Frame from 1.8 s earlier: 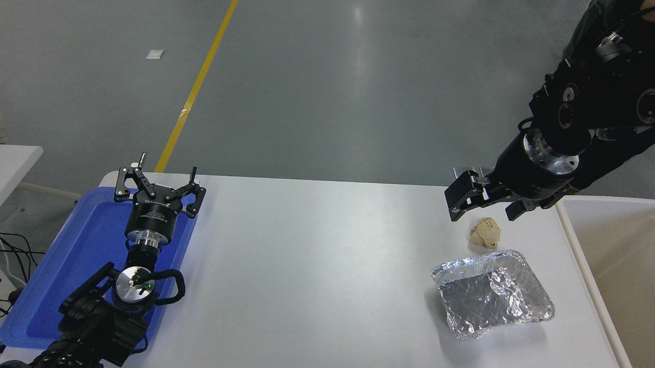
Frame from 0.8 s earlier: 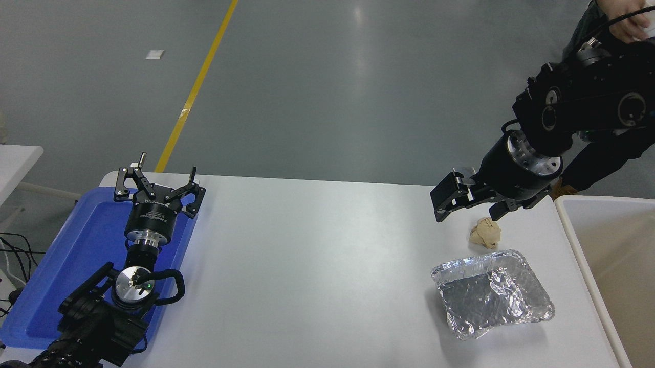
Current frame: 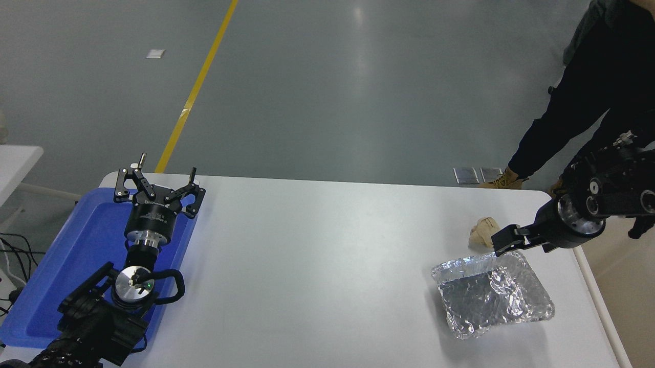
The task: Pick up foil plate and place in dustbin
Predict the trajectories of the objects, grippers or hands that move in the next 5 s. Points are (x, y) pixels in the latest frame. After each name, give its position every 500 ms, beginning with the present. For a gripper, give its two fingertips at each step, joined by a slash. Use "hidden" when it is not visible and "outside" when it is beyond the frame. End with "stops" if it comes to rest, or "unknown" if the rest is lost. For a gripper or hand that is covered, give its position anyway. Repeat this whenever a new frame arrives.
silver foil tray: (492, 293) (492, 293) (492, 293) (492, 293) (491, 289) (488, 284) (503, 283) (517, 262) (533, 242) (550, 223) (567, 210)
robot's right gripper: (500, 250)/(544, 247) (519, 272)/(561, 267) (525, 280)/(564, 276) (536, 285)/(541, 284) (533, 287)/(533, 287) (533, 283)/(533, 283) (553, 274)/(553, 274) (571, 250)/(571, 250) (590, 225)/(590, 225) (612, 204)/(612, 204) (632, 189)/(632, 189)

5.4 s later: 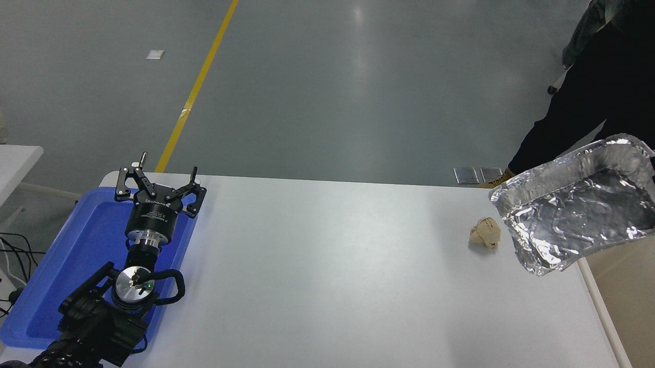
silver foil tray: (582, 202) (628, 202) (647, 226) (654, 250) (649, 270) (639, 277) hidden hidden hidden hidden hidden
robot's right gripper: outside outside outside outside outside outside outside (619, 223)/outside (562, 189)/(608, 194) (520, 194)/(565, 191) (479, 203)/(526, 195)

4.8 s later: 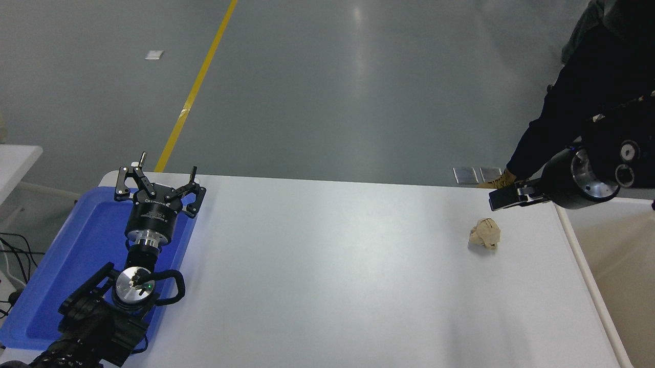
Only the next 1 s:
robot's right gripper: (496, 202)/(543, 195) (456, 212)/(505, 205) (448, 223)/(499, 217)

